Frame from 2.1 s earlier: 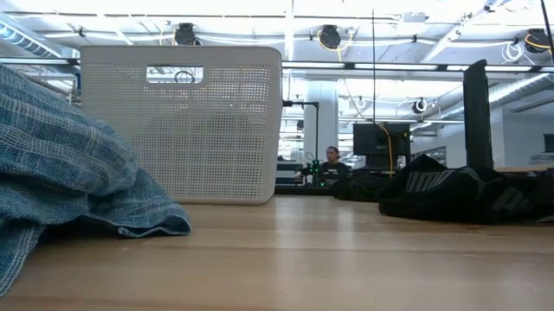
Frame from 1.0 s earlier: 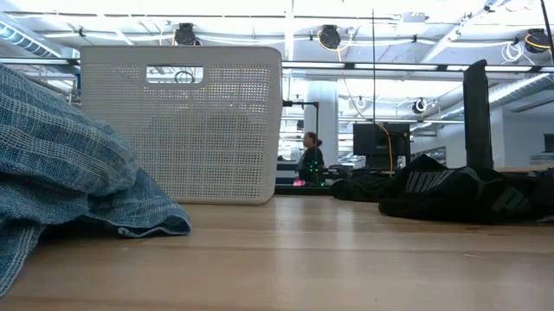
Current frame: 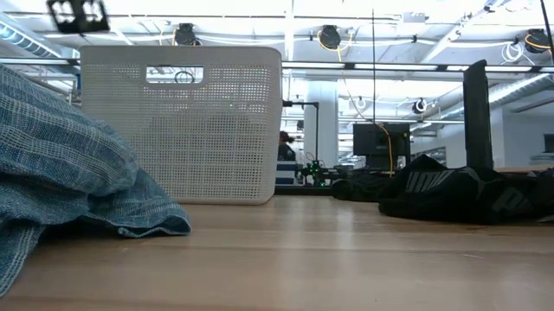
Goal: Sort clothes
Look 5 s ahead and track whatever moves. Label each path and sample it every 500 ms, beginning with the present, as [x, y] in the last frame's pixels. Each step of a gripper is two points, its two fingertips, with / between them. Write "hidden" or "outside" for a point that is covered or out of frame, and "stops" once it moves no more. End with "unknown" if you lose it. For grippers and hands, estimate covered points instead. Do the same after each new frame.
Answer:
blue plaid shirt: [56, 177] [56, 177] [57, 175] [57, 171] [78, 95] [74, 125] [82, 137] [104, 145] [123, 152] [129, 156] [147, 147]
robot's left gripper: outside [3, 69]/outside [29, 142]/outside [40, 108]/[39, 107] outside outside outside outside outside outside outside
robot's right gripper: outside outside outside outside outside outside outside/[352, 41] outside/[275, 41] [208, 48]/[233, 114] [130, 100]/[172, 159] [202, 108]/[202, 108]

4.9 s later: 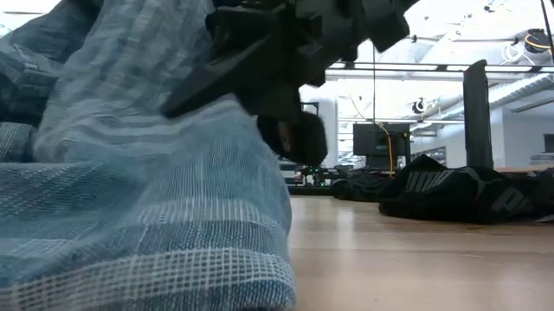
blue plaid shirt: [134, 160] [199, 95] [247, 99] [229, 100] [267, 112] [277, 149] [277, 158] stops
robot's left gripper: outside outside outside outside outside outside [180, 57]/[182, 51] [176, 67]/[189, 34] [162, 40]/[165, 7] [167, 1]/outside [188, 2]/outside
robot's right gripper: [174, 118]/[176, 120] outside outside outside outside outside [357, 59]/[357, 59] [344, 69]/[350, 88] [349, 30]/[367, 90] outside/[491, 61] [495, 85]/[538, 126]

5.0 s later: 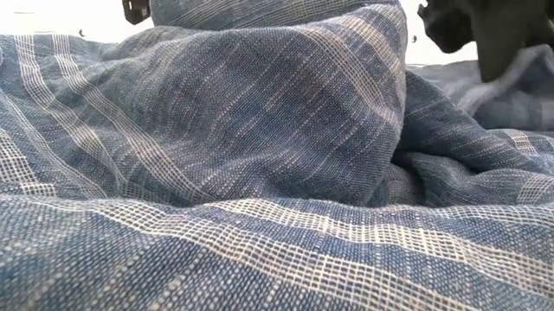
blue plaid shirt: [277, 162] [264, 164] [273, 155] [221, 130] [251, 164] [260, 172] [255, 173] [243, 170] [294, 171] [388, 176] [359, 73]
robot's left gripper: [188, 2]/outside outside outside outside outside outside outside outside outside outside outside
robot's right gripper: [495, 85]/[538, 126] outside [537, 97]/[538, 98] outside [241, 88]/[241, 90] [212, 74]/[228, 103] [188, 59]/[248, 128] [238, 121]/[300, 154] [252, 265]/[315, 269] [398, 221]/[403, 220] [356, 32]/[360, 35]

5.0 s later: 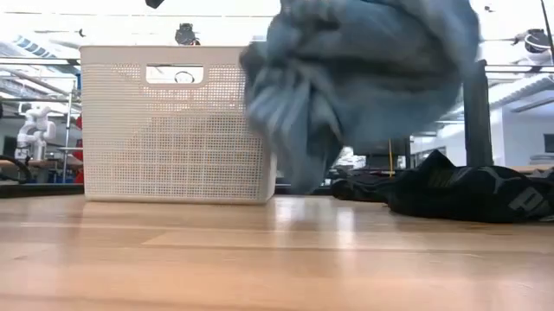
blue plaid shirt: [359, 73] [275, 2] [221, 62] [227, 75] [234, 77] [235, 76] [229, 83] [223, 93] [221, 104] [224, 109] [225, 109]
white perforated basket: [181, 124] [181, 124] [181, 124] [195, 115] [211, 108] [216, 107] [216, 107] [216, 107] [216, 107] [220, 107] [222, 107]
robot's left gripper: outside outside outside outside outside outside [212, 37]/[224, 22] [238, 90]/[248, 79] [194, 168]/[199, 166] [197, 191]/[203, 188] [226, 120]/[234, 113]
robot's right gripper: [356, 32]/[360, 35] outside [246, 53]/[248, 55] [227, 103]/[229, 105] [233, 63]/[244, 73] [244, 37]/[261, 57] outside outside outside outside outside

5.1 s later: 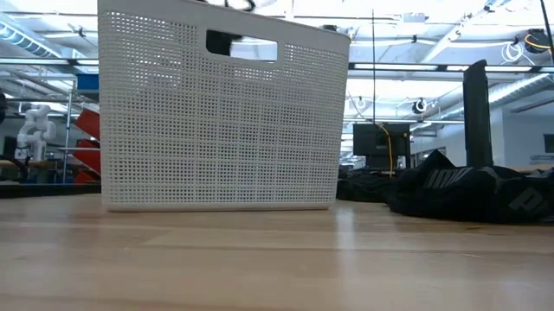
black Puma underwear: [477, 192] [477, 192] [477, 192] [477, 192] [477, 192] [476, 192] [464, 192] [431, 192] stops
dark gray garment: [398, 185] [398, 185] [398, 185] [398, 185] [398, 185] [399, 185] [401, 170] [397, 107] [381, 58] [365, 18] [364, 11]
robot's left gripper: [229, 100]/[237, 92] [206, 36]/[212, 22] [200, 1]/outside [211, 7]/outside [220, 4]/outside outside outside outside outside outside outside
robot's right gripper: outside outside [451, 10]/[470, 33] [508, 110]/[540, 115] [506, 158]/outside [486, 192]/[524, 189] [453, 184]/[453, 184] [377, 23]/[377, 23] outside outside outside

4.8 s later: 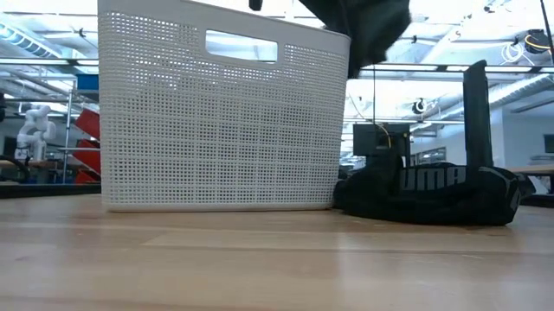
dark gray garment: [357, 14] [375, 7] [377, 2] [376, 3] [359, 3] hidden [247, 9] [195, 7] [216, 32] [241, 74] [248, 78]

